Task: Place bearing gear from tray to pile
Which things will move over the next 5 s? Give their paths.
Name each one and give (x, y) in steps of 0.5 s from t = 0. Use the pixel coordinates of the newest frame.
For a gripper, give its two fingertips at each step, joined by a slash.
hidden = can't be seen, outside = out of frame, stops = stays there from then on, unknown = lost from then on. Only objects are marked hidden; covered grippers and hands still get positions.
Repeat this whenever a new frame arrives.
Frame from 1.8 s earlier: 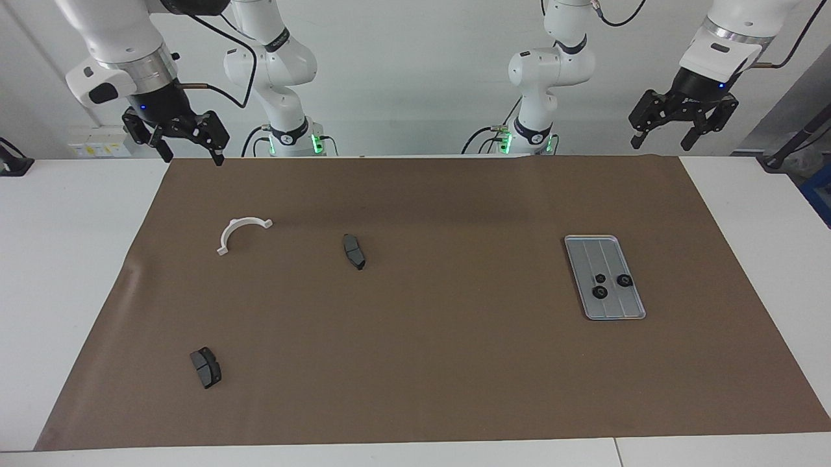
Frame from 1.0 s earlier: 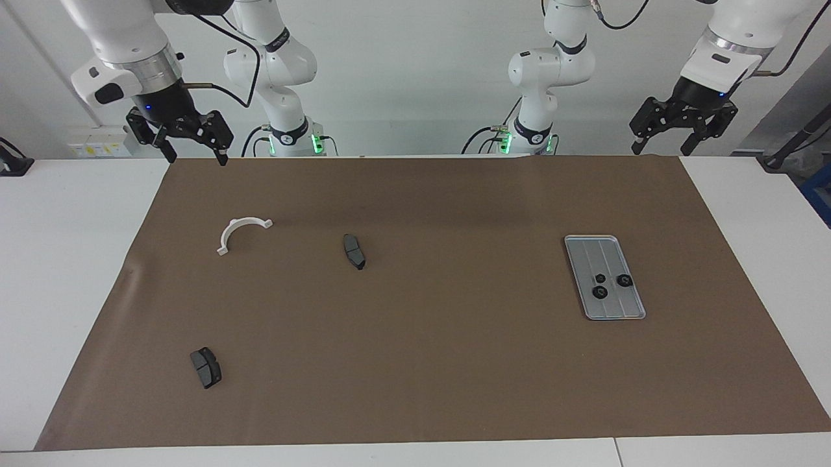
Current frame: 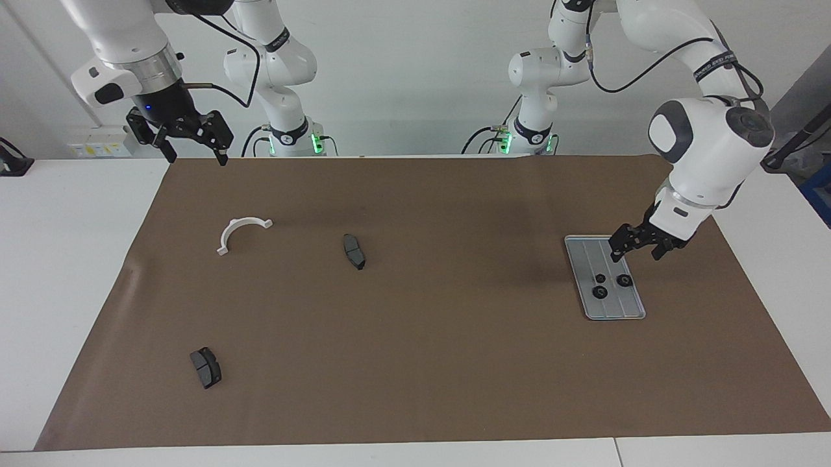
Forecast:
black bearing gear: (600, 292) (600, 292) (600, 292) (600, 292) (600, 292) (600, 292) (600, 292) (600, 292) (600, 292) (595, 290) (551, 279)
robot's left gripper: (618, 259)/(656, 256) (608, 270)/(645, 266) (594, 266)/(630, 262) (593, 264)/(629, 260) (591, 280)/(627, 277) (593, 290)/(625, 287) (592, 292)/(617, 290) (590, 293)/(612, 291) (594, 294)/(607, 293) (598, 294)/(610, 292) (544, 280)/(556, 276)

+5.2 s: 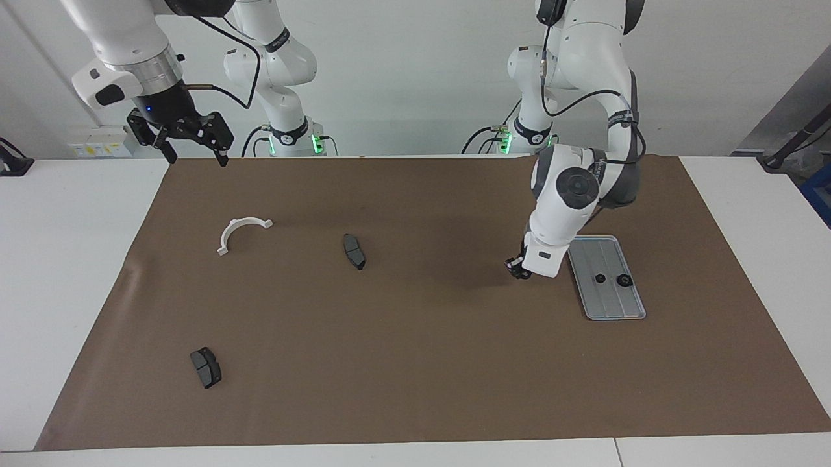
black bearing gear: (523, 274) (478, 269) (449, 275) stops
robot's left gripper: (518, 276)/(530, 271) (473, 274)/(483, 267) (445, 279)/(455, 272) (436, 281)/(461, 263) (516, 296)/(546, 281) (580, 286)/(613, 281) (589, 275)/(618, 273) (588, 276)/(614, 274) (594, 279)/(612, 277) (592, 279)/(609, 278) (592, 279)/(605, 278)
robot's right gripper: (175, 160)/(223, 163) (175, 160)/(223, 163) (176, 161)/(223, 163) (176, 161)/(223, 164) (194, 171)/(242, 172) (274, 208)/(319, 208) (355, 237)/(397, 239) (417, 256)/(454, 256) (429, 276)/(465, 275) (435, 283)/(460, 282) (435, 284)/(457, 283)

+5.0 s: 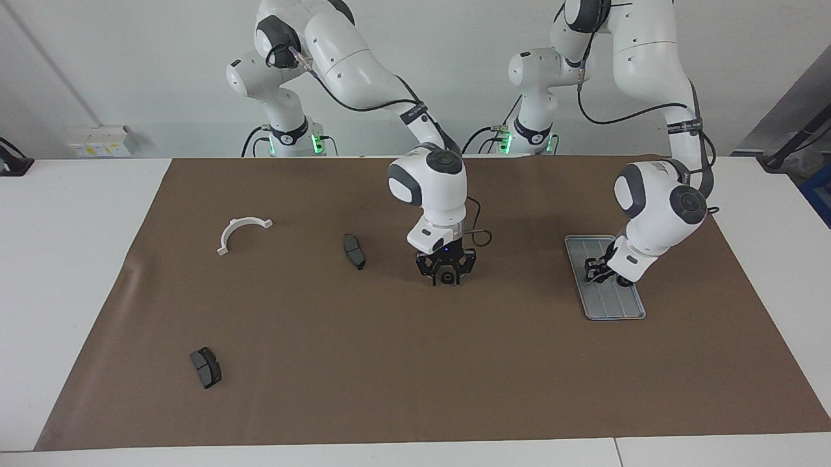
black bearing gear: (447, 278) (447, 278) (447, 278) (442, 280) (386, 280) (313, 295) (267, 307) (252, 310) stops
small black bearing gear: (600, 278) (600, 278) (599, 280) (556, 281) (509, 279) (459, 278) (434, 276) (423, 275) stops
robot's left gripper: (591, 279)/(606, 278) (596, 280)/(604, 279) (601, 283)/(609, 281) (555, 283)/(562, 280) (510, 281)/(517, 276) (449, 279)/(455, 273) (422, 268)/(435, 257) (461, 280)/(487, 260) (587, 292)/(615, 280) (612, 281)/(641, 276) (615, 284)/(642, 277)
robot's right gripper: (435, 284)/(457, 283) (437, 279)/(458, 278) (437, 279)/(452, 278) (437, 280)/(450, 280) (383, 279)/(397, 280) (293, 298)/(309, 299) (245, 309)/(259, 310) (245, 308)/(258, 308) (238, 306)/(274, 306) (266, 287)/(306, 288) (348, 277)/(387, 276)

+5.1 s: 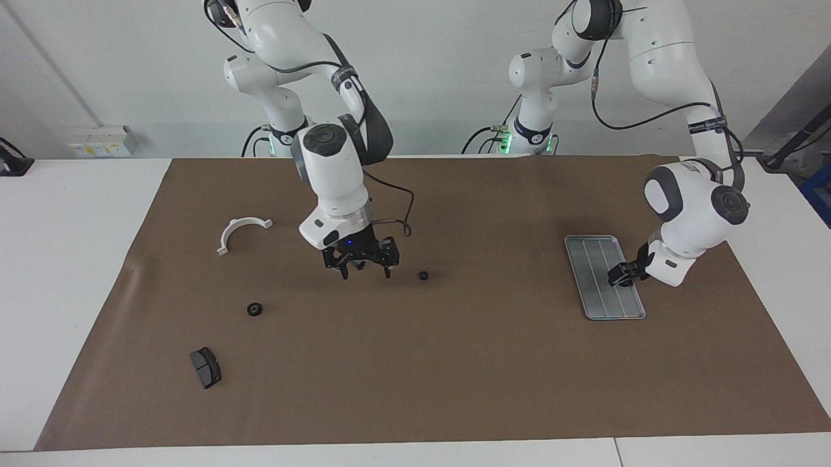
small black bearing gear: (423, 275) (423, 275) (423, 275) (423, 275) (423, 275) (423, 275) (368, 279) (288, 281) (265, 278) stops
black bearing gear: (625, 280) (625, 280) (625, 280) (625, 280) (625, 280) (626, 283) (622, 285) (523, 281) (443, 271) (415, 259) (415, 259)
robot's left gripper: (617, 282)/(643, 274) (620, 285)/(639, 268) (629, 295)/(637, 271) (626, 296)/(629, 271) (622, 293)/(624, 274) (623, 289)/(624, 279) (610, 292)/(611, 281) (514, 286)/(516, 274) (440, 276)/(442, 266) (413, 266)/(418, 249) (453, 281)/(463, 252)
robot's right gripper: (365, 275)/(403, 274) (410, 271)/(445, 268) (410, 276)/(441, 273) (414, 278)/(436, 276) (420, 278)/(430, 277) (419, 279)/(428, 279) (350, 281)/(360, 281) (281, 282)/(291, 282) (260, 280)/(270, 279) (251, 276)/(279, 273) (246, 273)/(285, 270)

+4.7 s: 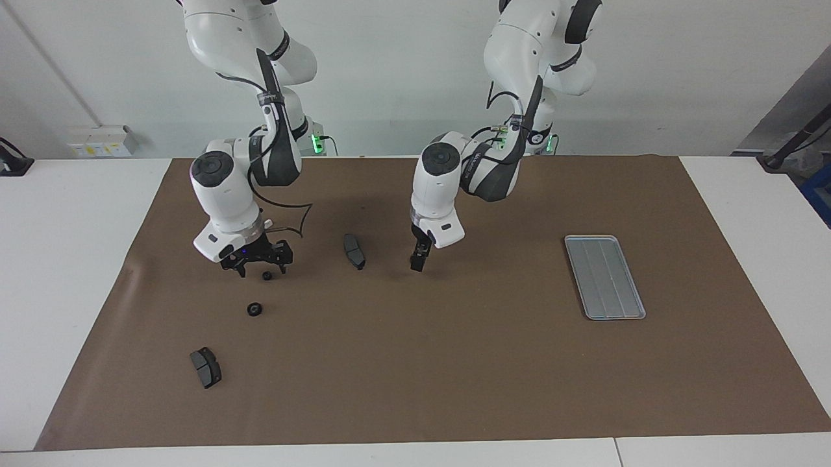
black bearing gear: (415, 259) (415, 259) (415, 259) (415, 259) (415, 259) (415, 259) (415, 259) (415, 259) (415, 259) (415, 259) (399, 261)
robot's left gripper: (418, 270)/(426, 244) (506, 290)/(517, 259) (600, 279)/(617, 253) (636, 238)/(666, 224) (663, 204)/(700, 199) (657, 152)/(697, 149) (626, 144)/(670, 145) (627, 157)/(671, 159) (632, 164)/(677, 166) (624, 169)/(668, 171) (623, 169)/(667, 171)
robot's right gripper: (245, 275)/(282, 271) (263, 270)/(302, 267) (318, 258)/(357, 257) (374, 258)/(411, 256) (404, 263)/(438, 260) (402, 266)/(435, 263) (403, 265)/(431, 263) (405, 265)/(428, 264) (404, 264)/(427, 263) (408, 264)/(420, 263) (403, 265)/(416, 264)

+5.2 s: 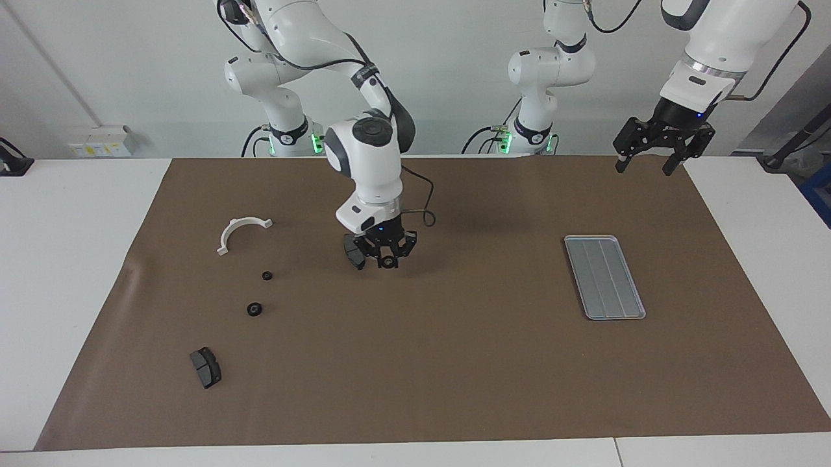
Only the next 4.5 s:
black bearing gear: (388, 262) (305, 288) (286, 300) stops
robot's left gripper: (623, 169)/(667, 171) (631, 170)/(678, 169) (619, 172)/(665, 171) (613, 170)/(659, 169) (613, 171)/(657, 170) (607, 171)/(651, 170) stops
robot's right gripper: (379, 266)/(393, 266) (294, 291)/(309, 291) (278, 305)/(292, 305) (272, 306)/(297, 306) (242, 290)/(283, 291) (210, 240)/(256, 244) (191, 185)/(238, 188) (185, 164)/(232, 167) (193, 163)/(239, 166) (192, 161)/(238, 164)

